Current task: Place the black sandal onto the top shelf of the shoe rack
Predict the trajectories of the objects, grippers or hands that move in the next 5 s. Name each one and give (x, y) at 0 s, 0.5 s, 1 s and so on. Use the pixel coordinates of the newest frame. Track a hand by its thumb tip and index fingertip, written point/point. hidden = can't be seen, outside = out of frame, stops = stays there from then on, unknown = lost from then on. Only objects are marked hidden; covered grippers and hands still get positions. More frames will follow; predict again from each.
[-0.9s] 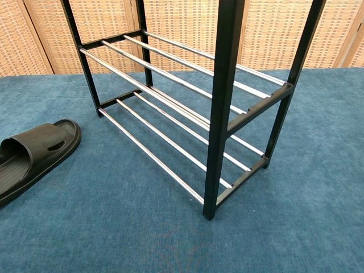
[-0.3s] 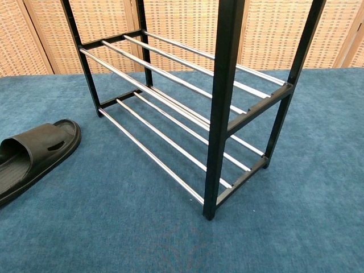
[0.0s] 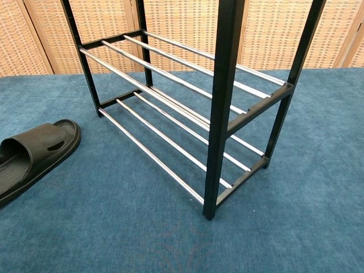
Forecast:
black sandal: (31, 160) (31, 160) (42, 171) (55, 190) (59, 201) (59, 203) (59, 203) (59, 203) (61, 203) (60, 194) (41, 162)
black robot hand: outside (20, 127)/(39, 105) (36, 129)/(69, 117) (50, 144)/(99, 140) (51, 142)/(99, 138) (20, 165)/(55, 135) (0, 207)/(32, 151) (4, 230)/(48, 161) (21, 235)/(64, 166) (28, 228)/(62, 160) (18, 211)/(45, 146)

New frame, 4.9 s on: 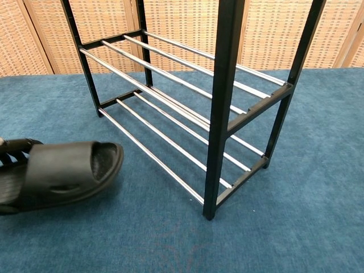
black sandal: (50, 177) (3, 102) (21, 57) (61, 34) (108, 36) (112, 31) (120, 38) (125, 42) stops
black robot hand: (18, 211)/(45, 146) outside outside (35, 59)/(49, 5) (95, 55)/(97, 11) (105, 50)/(101, 9) (107, 45)/(106, 10) (100, 41)/(103, 8) (71, 45)/(82, 5) (44, 55)/(60, 5) outside

